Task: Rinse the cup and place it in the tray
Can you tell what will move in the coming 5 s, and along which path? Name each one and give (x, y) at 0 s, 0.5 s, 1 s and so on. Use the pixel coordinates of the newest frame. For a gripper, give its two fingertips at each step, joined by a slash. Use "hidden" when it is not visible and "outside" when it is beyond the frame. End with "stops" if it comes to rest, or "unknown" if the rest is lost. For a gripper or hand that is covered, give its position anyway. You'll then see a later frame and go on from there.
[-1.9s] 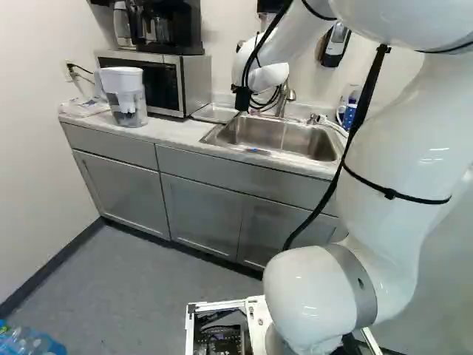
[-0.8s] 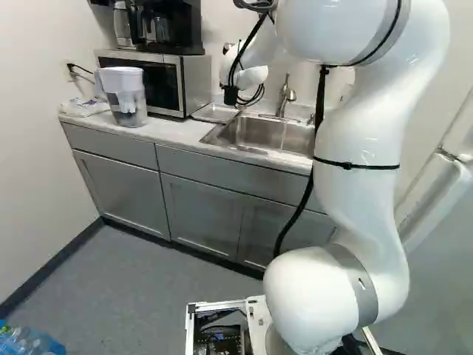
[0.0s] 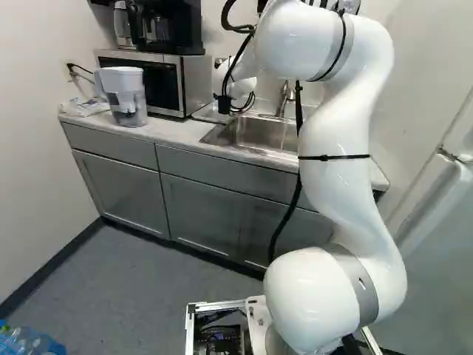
robot gripper: (217, 96)/(233, 98) (216, 96)/(231, 98) (216, 98)/(231, 100) (216, 98)/(231, 101) (216, 98)/(231, 101) (216, 101)/(232, 103) (213, 100)/(235, 103) (211, 99)/(237, 102) (209, 97)/(239, 101) (209, 90)/(240, 95) (209, 83)/(240, 87)

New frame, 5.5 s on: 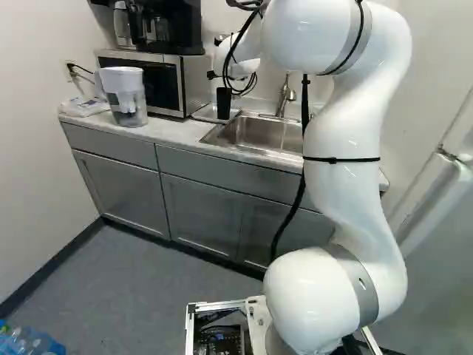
robot gripper: (209, 75)/(241, 80) (211, 68)/(244, 72) (217, 60)/(249, 64) (226, 59)/(258, 63) (235, 58)/(267, 62) (245, 57)/(276, 61) (251, 58)/(283, 62) (258, 59)/(290, 63) (261, 61)/(293, 64) (259, 63)/(292, 67) (258, 65)/(290, 70)

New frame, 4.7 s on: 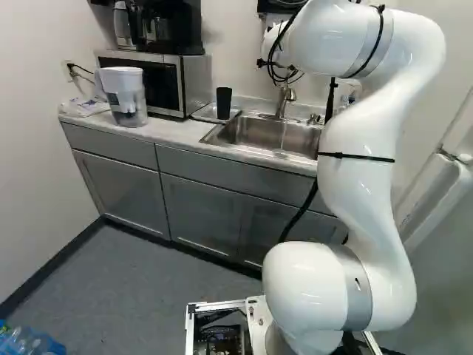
robot gripper: (259, 64)/(291, 68) (258, 67)/(290, 72) (257, 69)/(289, 73) (256, 71)/(288, 75) (255, 73)/(287, 76) (254, 73)/(287, 76) (254, 69)/(287, 73) (255, 63)/(288, 67) (258, 63)/(293, 66) (262, 70)/(298, 73) (268, 78)/(305, 81)

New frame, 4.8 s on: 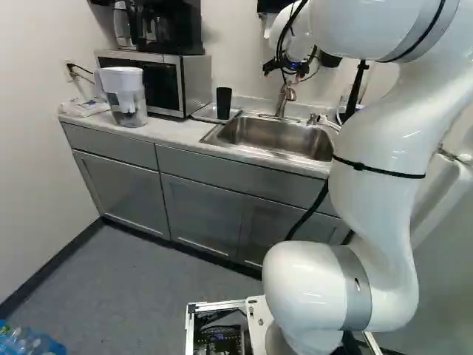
black plastic cup: (224, 104) (224, 104) (224, 104) (224, 104) (224, 104) (224, 104) (224, 104) (226, 103) (229, 103) (236, 102) (244, 101)
metal faucet handle: (285, 82) (285, 82) (285, 82) (285, 82) (285, 82) (285, 82) (285, 82) (287, 82) (289, 82) (295, 82) (299, 82)
robot gripper: (265, 75)/(302, 78) (272, 83)/(308, 86) (277, 92)/(313, 96) (280, 104)/(316, 107) (281, 110)/(318, 113) stops

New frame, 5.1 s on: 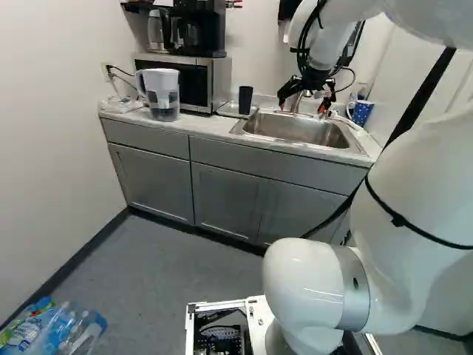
black plastic cup: (245, 101) (253, 99) (260, 98) (265, 97) stops
metal faucet handle: (300, 82) (304, 82) (308, 82) stops
robot gripper: (282, 110)/(319, 113) (282, 110)/(319, 113) (282, 110)/(319, 113) (282, 110)/(319, 113) (282, 110)/(319, 113) (281, 111)/(318, 114) (278, 114)/(314, 116) (273, 119)/(308, 121) (265, 126)/(302, 128) (256, 135)/(294, 138) (249, 144)/(289, 149)

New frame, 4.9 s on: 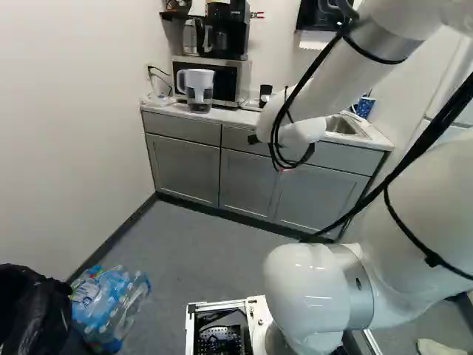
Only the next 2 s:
robot gripper: (250, 142)/(290, 146) (244, 152)/(285, 157) (242, 157)/(284, 163) (240, 162)/(283, 169) (240, 164)/(283, 170)

